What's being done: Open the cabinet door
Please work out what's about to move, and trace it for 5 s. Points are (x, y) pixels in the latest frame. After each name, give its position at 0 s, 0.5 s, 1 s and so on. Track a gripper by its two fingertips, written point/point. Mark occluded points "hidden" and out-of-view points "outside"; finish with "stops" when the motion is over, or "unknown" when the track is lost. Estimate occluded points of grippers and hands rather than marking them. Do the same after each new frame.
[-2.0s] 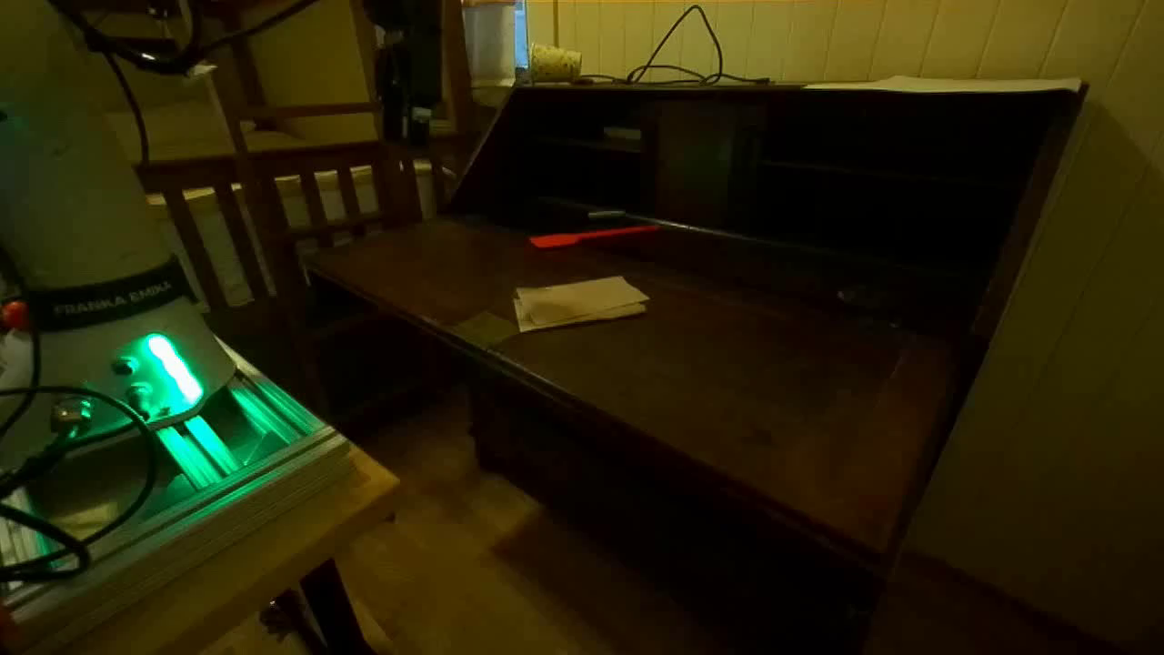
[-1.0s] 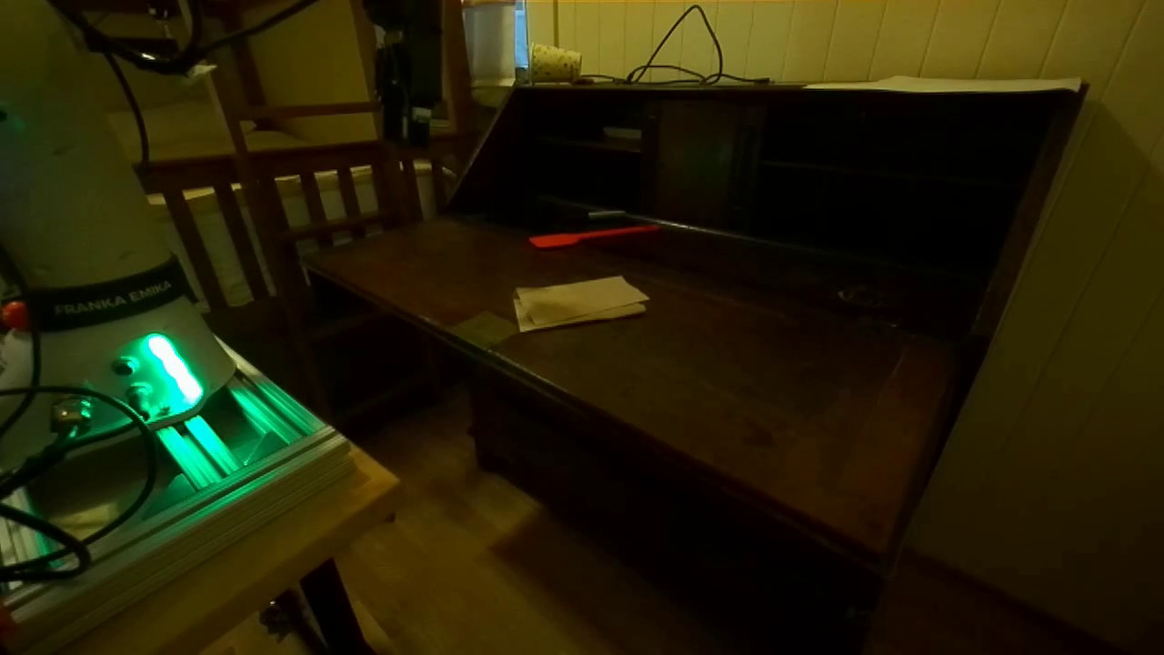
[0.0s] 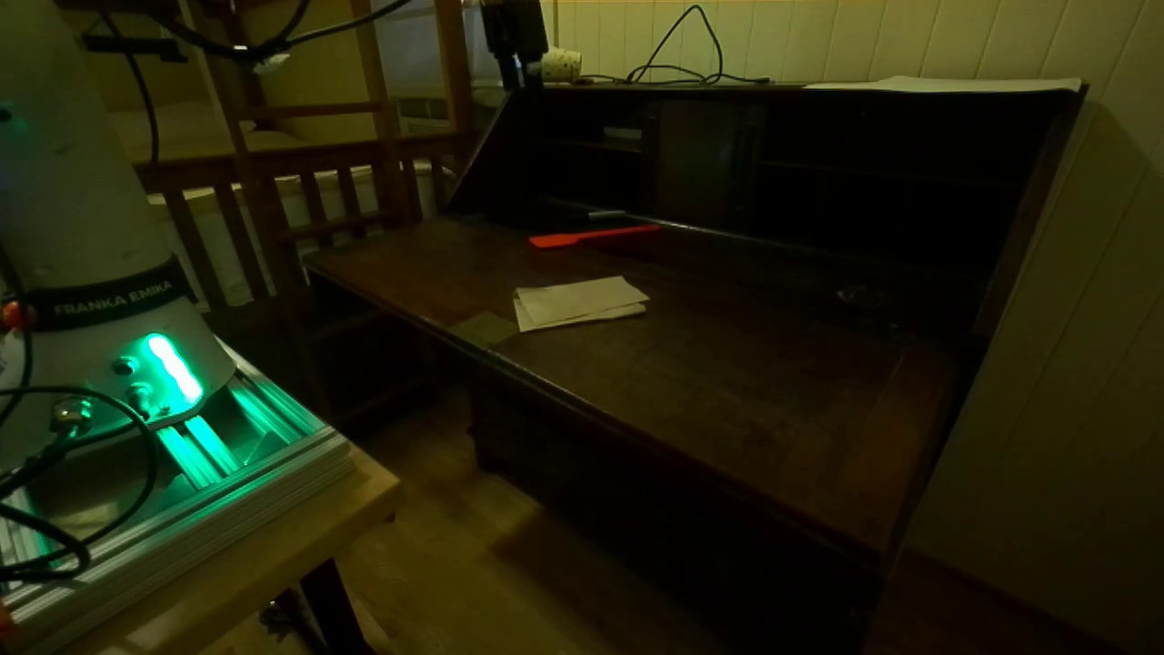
gripper: (536, 93)/(515, 89) (541, 94)/(520, 89) (578, 119)/(565, 111) (633, 110)/(626, 113) (610, 148)/(603, 157) (614, 160)/(605, 167) (629, 153)/(621, 152) (637, 160)/(628, 158) (632, 175)/(624, 173) (637, 158)/(638, 156) (644, 152)/(637, 148)

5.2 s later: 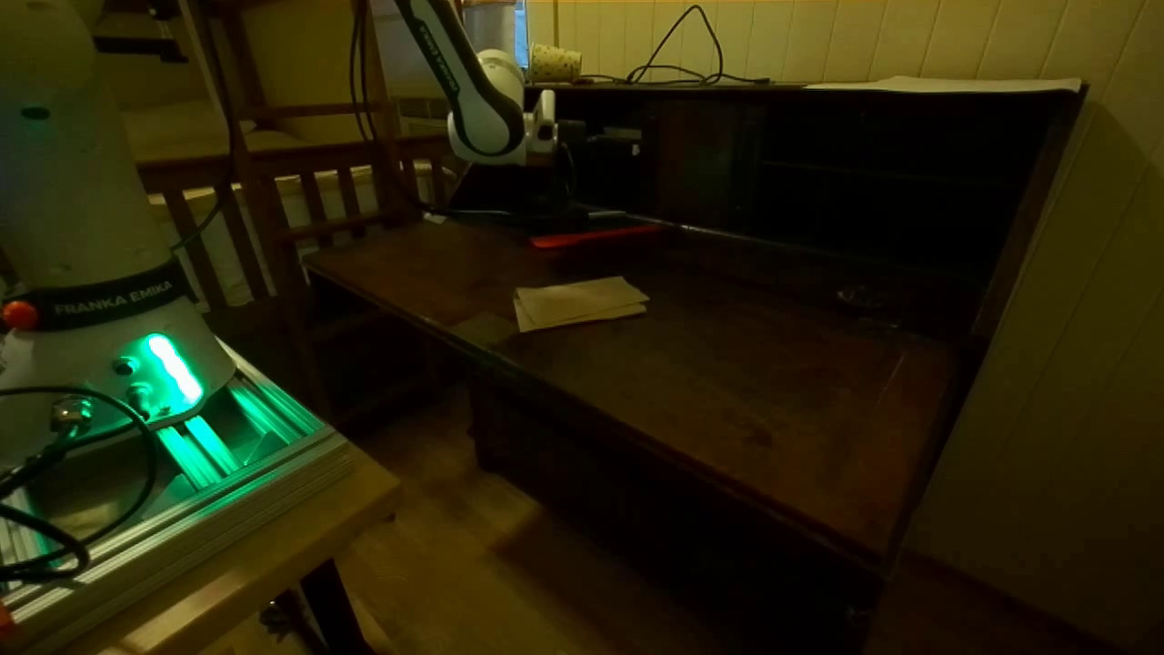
gripper: (649, 150)/(639, 146) (653, 152)/(642, 148) (663, 141)/(649, 140) (676, 131)/(658, 130) (668, 137)/(649, 136) (666, 142)/(647, 141) (677, 140)/(659, 138) (671, 155)/(659, 147) (638, 176)/(645, 161) (590, 212)/(619, 196) (596, 164)/(619, 144)

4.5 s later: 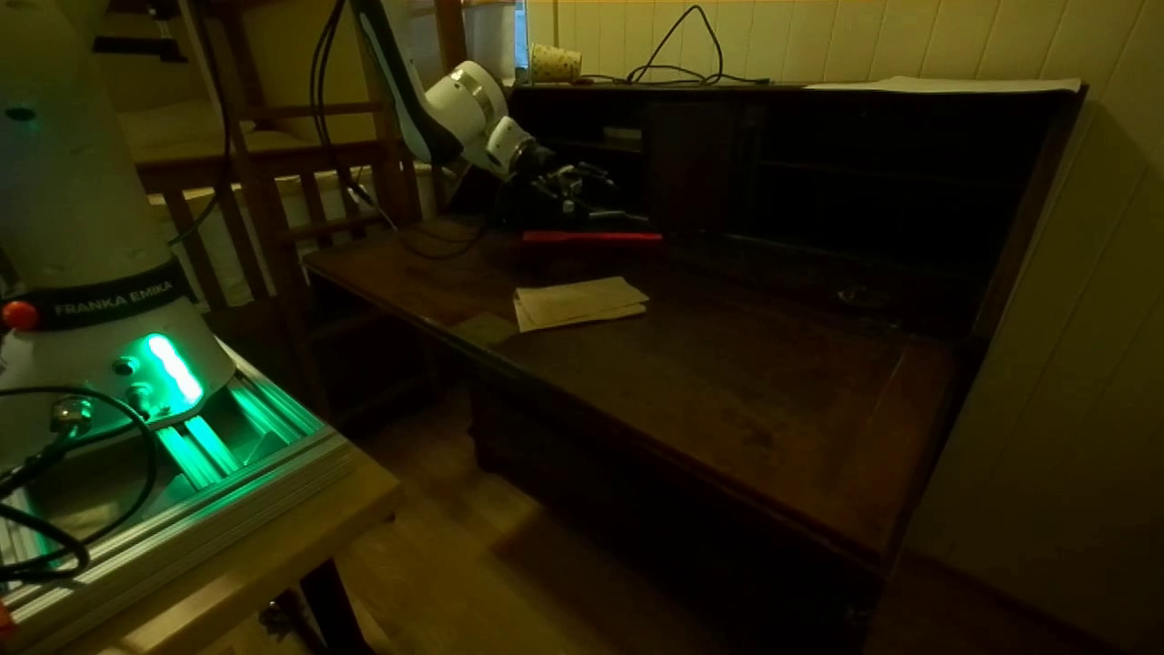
dark wooden cabinet door: (689, 169) (689, 169) (689, 169) (689, 169) (689, 169) (689, 169) (689, 169) (689, 169) (693, 171) (729, 178) (731, 178)
gripper: (590, 210)/(619, 193) (596, 163)/(617, 143) (591, 152)/(598, 132) (598, 150)/(606, 135) (617, 162)/(612, 151) (620, 150)/(613, 140) (664, 91)/(655, 77) (666, 117)/(657, 101) (666, 145)/(665, 127) (701, 171)/(720, 147) (706, 180)/(733, 155)

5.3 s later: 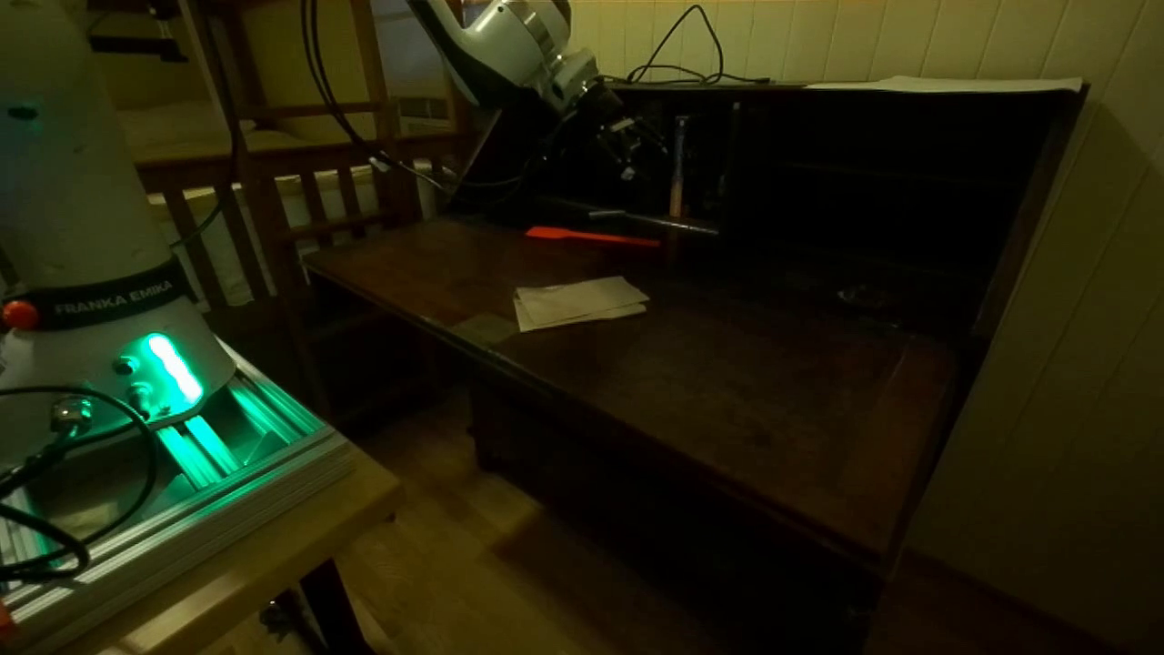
gripper: (648, 184)/(673, 168) (654, 174)/(659, 162) (657, 174)/(645, 164) (680, 148)/(662, 149) (699, 123)/(671, 131) (659, 104)/(631, 103) (648, 116)/(619, 115) (629, 164)/(597, 162) (662, 173)/(625, 178) (680, 149)/(642, 158) (694, 125)/(657, 135)

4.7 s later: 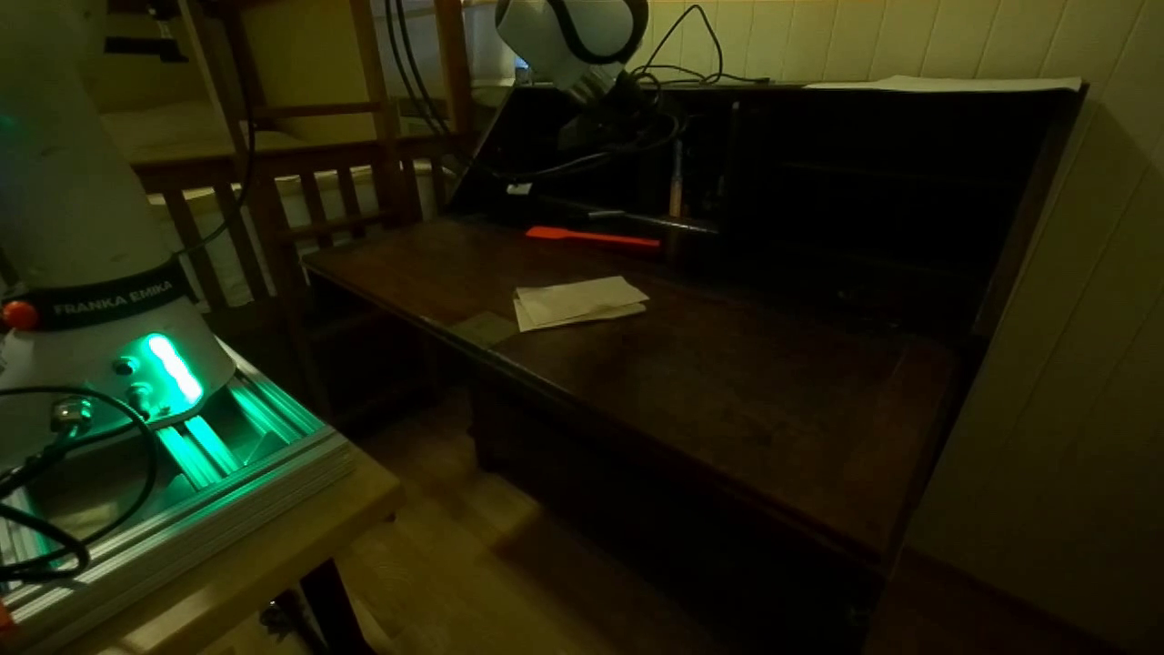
gripper: (684, 141)/(647, 151) (695, 127)/(659, 136) (699, 148)/(663, 153) (699, 161)/(662, 164) (698, 161)/(662, 164) (696, 159)/(659, 162) (695, 157)/(658, 160) (700, 158)/(661, 162) (702, 150)/(664, 156) (702, 155)/(670, 161) (686, 164)/(673, 167)

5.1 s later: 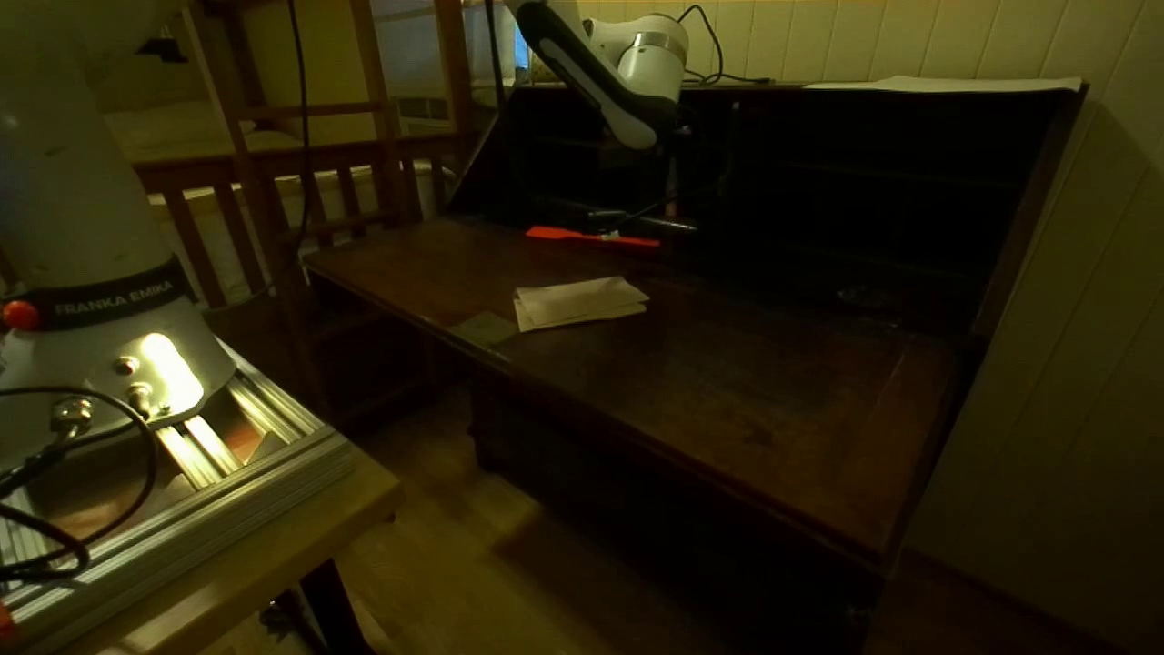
gripper: (684, 165)/(673, 167) (675, 167)/(674, 167) (645, 182)/(645, 182) (596, 177)/(596, 177) (577, 184)/(573, 180) (588, 156)/(564, 151) (587, 158)/(563, 153) (602, 154)/(578, 150) (647, 127)/(616, 133) (672, 110)/(639, 118) (626, 52)/(588, 59)

